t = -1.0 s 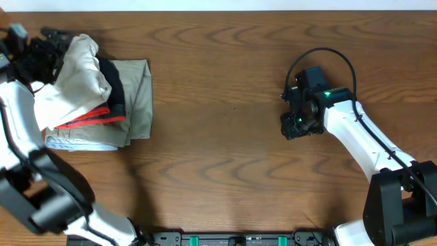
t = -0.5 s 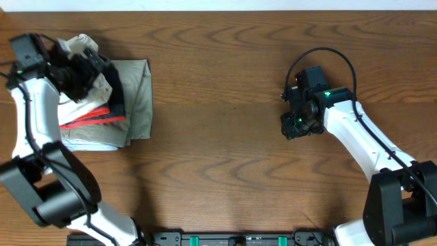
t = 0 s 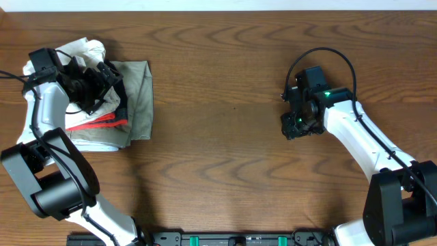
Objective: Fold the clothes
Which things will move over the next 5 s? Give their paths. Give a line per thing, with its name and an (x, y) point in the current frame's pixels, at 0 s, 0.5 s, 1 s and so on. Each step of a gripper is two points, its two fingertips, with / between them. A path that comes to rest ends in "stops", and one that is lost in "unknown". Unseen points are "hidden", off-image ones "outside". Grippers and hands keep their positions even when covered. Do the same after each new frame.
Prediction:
robot's left gripper: (106, 97)/(123, 77) (110, 79)/(141, 70) (110, 94)/(145, 89) (106, 116)/(146, 115) (108, 139)/(149, 139) (109, 140)/(149, 140) (109, 140)/(150, 140) (109, 140)/(149, 140) (109, 140)/(149, 140) (112, 157)/(151, 157) (113, 150)/(151, 150)
robot's right gripper: (283, 131)/(297, 128) (268, 114)/(297, 107) (321, 71)/(358, 73) (335, 127)/(378, 128) (329, 164)/(370, 166) (333, 164)/(375, 165) (328, 132)/(369, 130) (319, 138)/(358, 135) stops

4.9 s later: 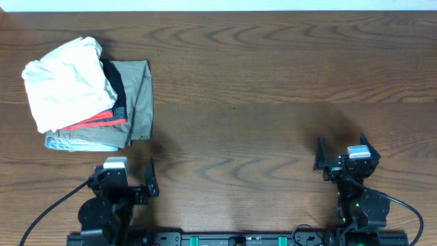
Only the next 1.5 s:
robot's left gripper: (114, 158)/(152, 158) (113, 139)/(150, 138) stops

